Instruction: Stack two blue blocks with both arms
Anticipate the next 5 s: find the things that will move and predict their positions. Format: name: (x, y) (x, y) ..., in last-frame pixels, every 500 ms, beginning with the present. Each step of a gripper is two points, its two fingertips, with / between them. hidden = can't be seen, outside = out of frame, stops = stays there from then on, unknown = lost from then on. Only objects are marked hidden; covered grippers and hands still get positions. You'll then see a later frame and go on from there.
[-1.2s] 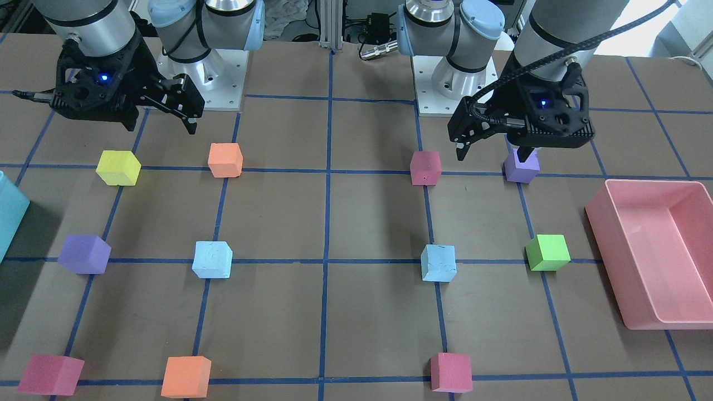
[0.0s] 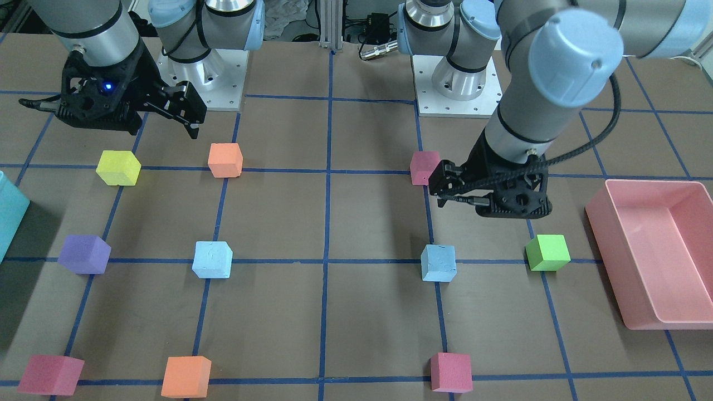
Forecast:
light blue block: (212, 260) (212, 260) (212, 260) (212, 260) (212, 260) (212, 261) (222, 263) (258, 262) (295, 262) (323, 262) (324, 262)
robot's left gripper: (491, 206)/(441, 205) (471, 247)/(427, 246) (467, 259)/(425, 258) (462, 263)/(422, 262) (459, 265)/(420, 264) (457, 268)/(420, 267) (449, 267)/(425, 266) (452, 269)/(428, 268) (456, 265)/(432, 264) (460, 259)/(435, 259) (459, 259)/(434, 258)
robot's right gripper: (195, 138)/(139, 135) (195, 198)/(142, 195) (208, 248)/(158, 249) (219, 261)/(174, 262) (228, 261)/(186, 262) (230, 264)/(193, 265) (233, 271)/(208, 272) (289, 274)/(263, 273) (324, 268)/(302, 267) (334, 264)/(312, 263) (340, 269)/(310, 268)

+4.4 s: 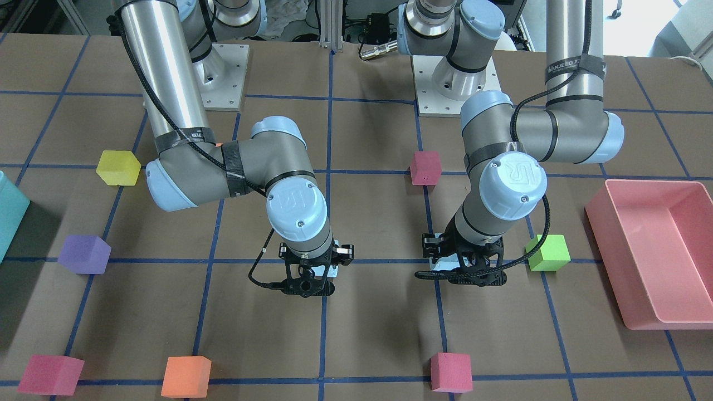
light blue block: (448, 254) (447, 253) (446, 250) (421, 248) (391, 247) (366, 248) (341, 249) (326, 250) stops
robot's left gripper: (459, 260)/(435, 259) (460, 259)/(434, 258) (459, 258)/(433, 257) (445, 257)/(419, 255) (410, 256)/(383, 255) (363, 253)/(337, 250) (344, 255)/(318, 253) (343, 256)/(310, 254) (356, 255)/(311, 249) (429, 221)/(377, 213) (492, 172)/(434, 165)
robot's right gripper: (333, 264)/(311, 263) (336, 268)/(313, 267) (343, 266)/(302, 264) (312, 252)/(267, 248) (244, 222)/(193, 218) (186, 175)/(131, 170) (180, 154)/(124, 149) (183, 134)/(127, 130) stops

